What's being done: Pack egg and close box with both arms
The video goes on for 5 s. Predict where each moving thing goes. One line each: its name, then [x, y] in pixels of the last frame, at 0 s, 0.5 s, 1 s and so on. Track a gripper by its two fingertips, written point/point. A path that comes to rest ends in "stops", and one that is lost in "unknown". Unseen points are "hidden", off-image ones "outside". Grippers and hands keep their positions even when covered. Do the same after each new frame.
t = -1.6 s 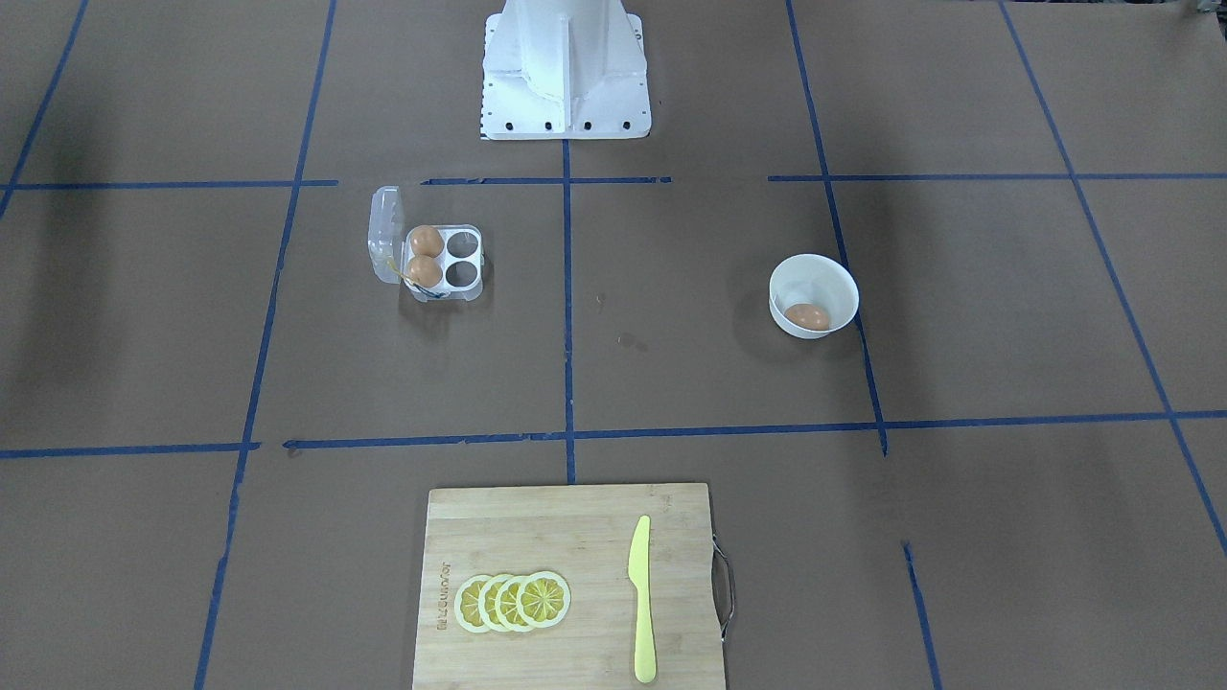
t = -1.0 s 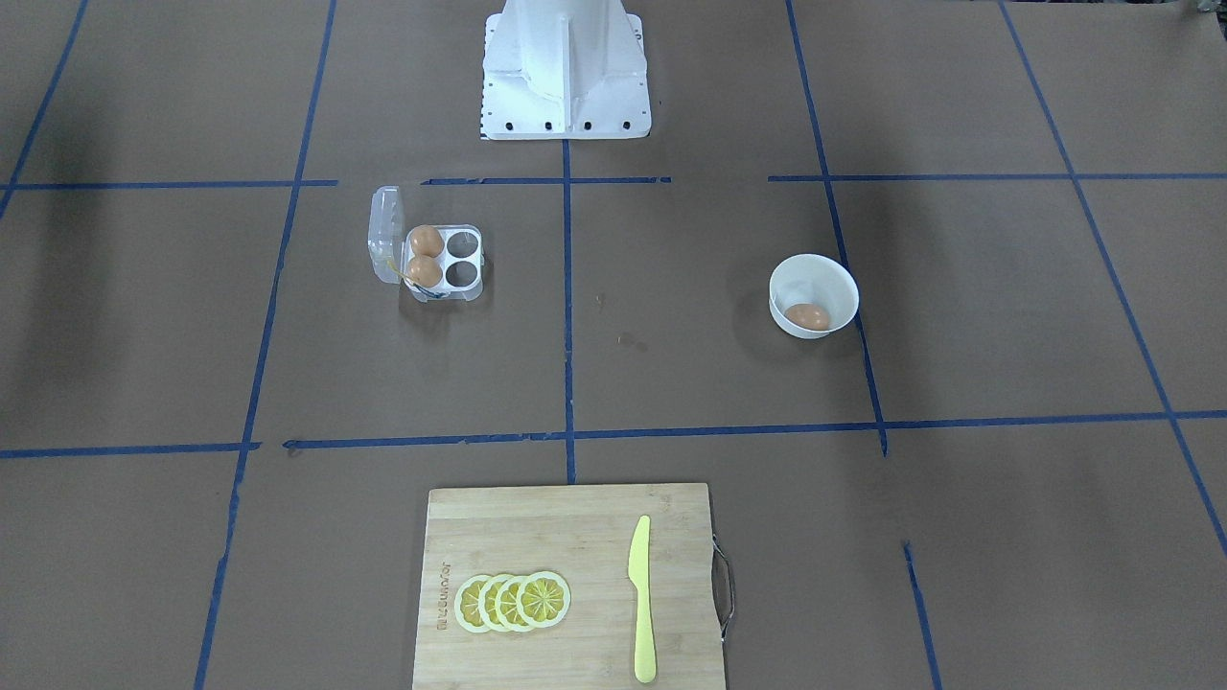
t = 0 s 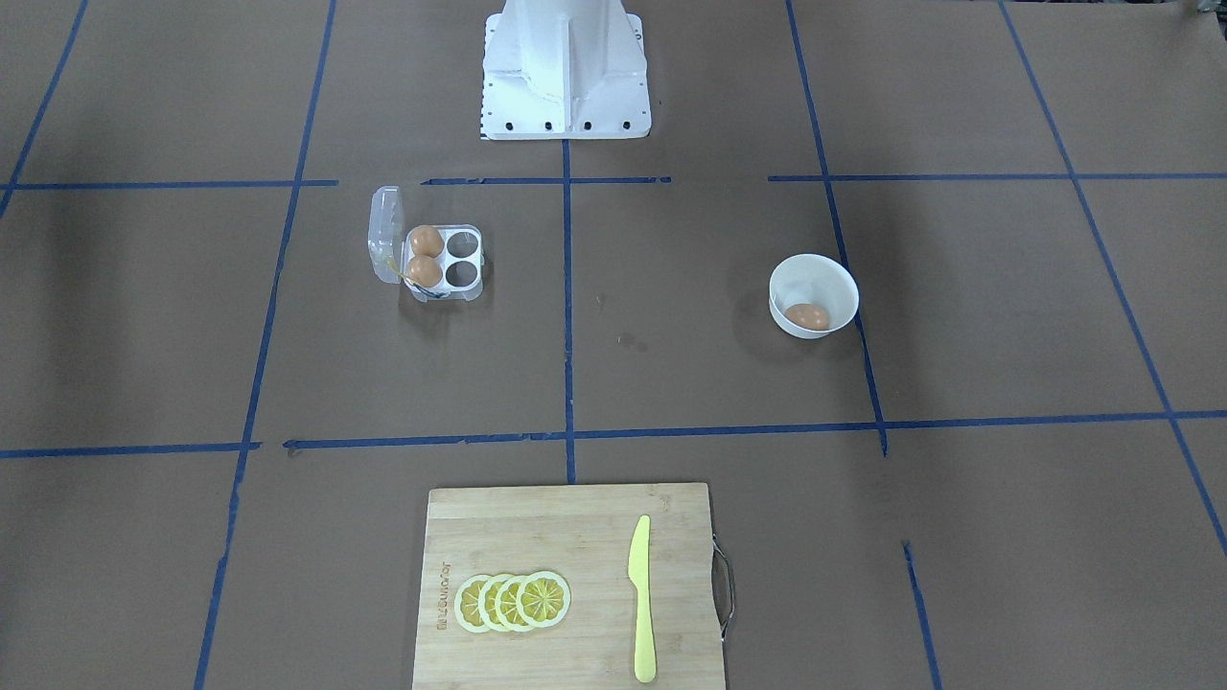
robot's left gripper: outside outside/[1153, 292] [1033, 350]/[958, 313] [921, 322]/[854, 304] [853, 305]/[803, 295] [843, 303]/[794, 293] [840, 304]/[791, 295] [835, 313]/[787, 304] [835, 316]/[785, 306] stops

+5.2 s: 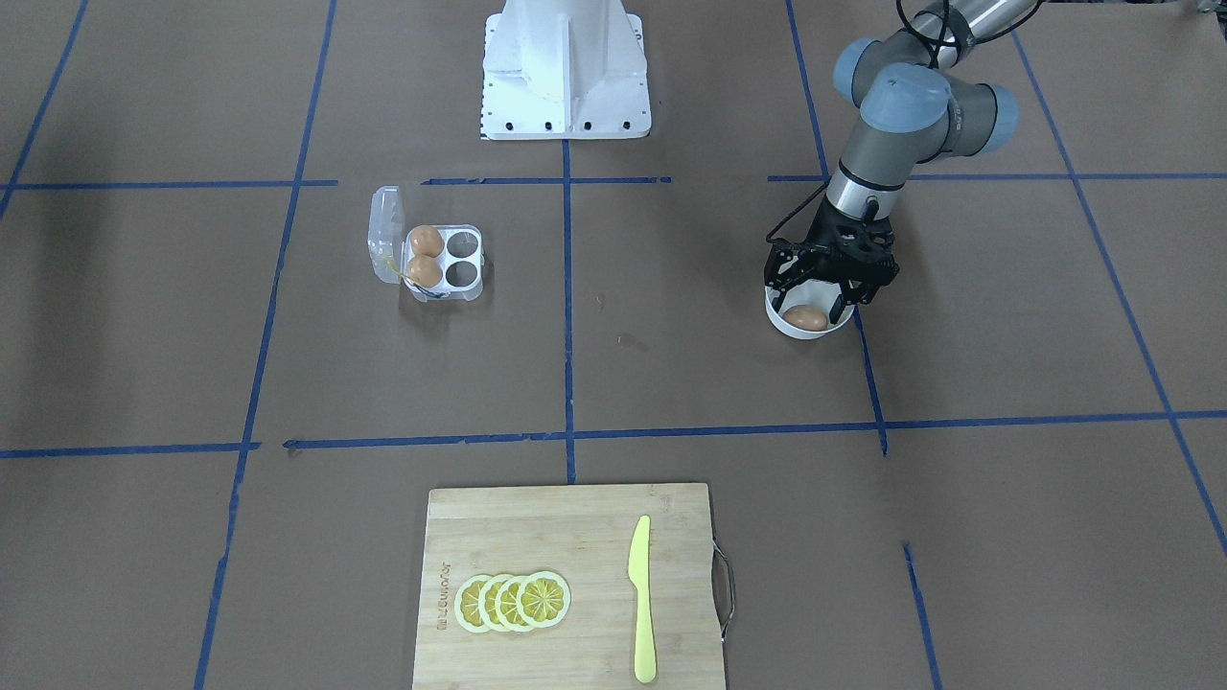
brown egg: [805, 318] [805, 318] [807, 314] [809, 308] [804, 300] [763, 285] [710, 267] [618, 239] [550, 228] [507, 228] [472, 228]
robot's left gripper: [829, 321]/[776, 311] [829, 323]/[777, 313] [821, 323]/[779, 314] [823, 320]/[781, 310] [830, 307]/[787, 294] [805, 294]/[763, 276] [733, 285]/[694, 262] [614, 249]/[581, 224] [545, 238]/[515, 213] [483, 224]/[452, 201] [465, 233]/[434, 213]

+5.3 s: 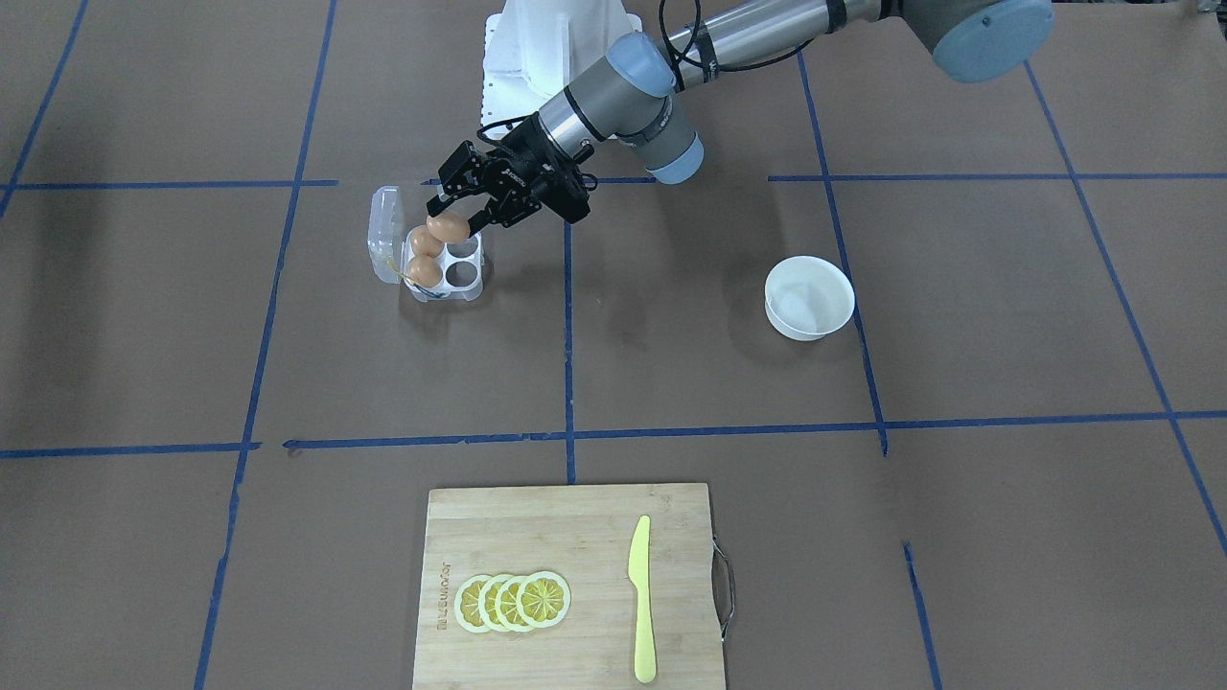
brown egg: [449, 228] [450, 236] [452, 244] [454, 253] [457, 263] [460, 272] stops
robot's left gripper: [459, 233]/[427, 214] [457, 231]/[426, 211] [458, 227]/[424, 206] [458, 226]/[425, 205] [461, 212]/[423, 183] [532, 218]/[480, 182] [671, 274]/[606, 245] [938, 339]/[860, 306] outside/[1134, 306] outside outside
robot's right gripper: outside outside outside outside outside outside outside outside outside outside [78, 233]/outside

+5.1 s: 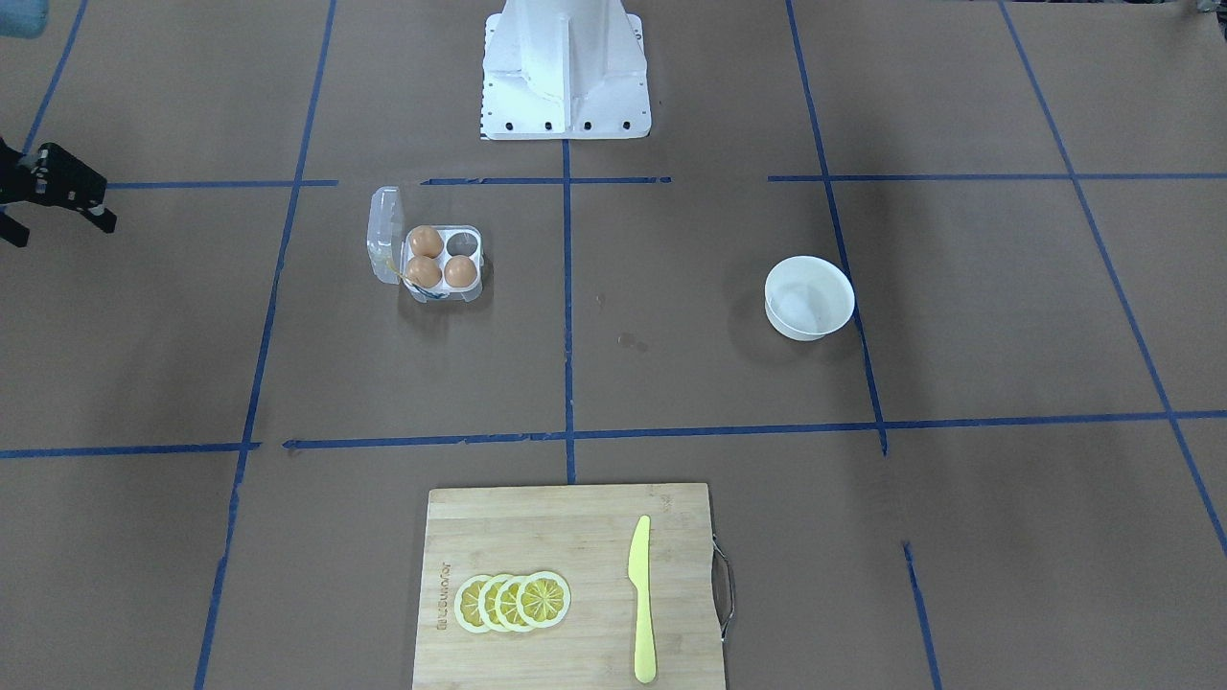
robot's right gripper: [104, 229]/[21, 242] [261, 225]/[189, 236] [391, 245]/[324, 254] [427, 250]/[361, 259] [408, 242]/[339, 248] [300, 259]/[219, 268] [54, 264]/outside outside outside stops

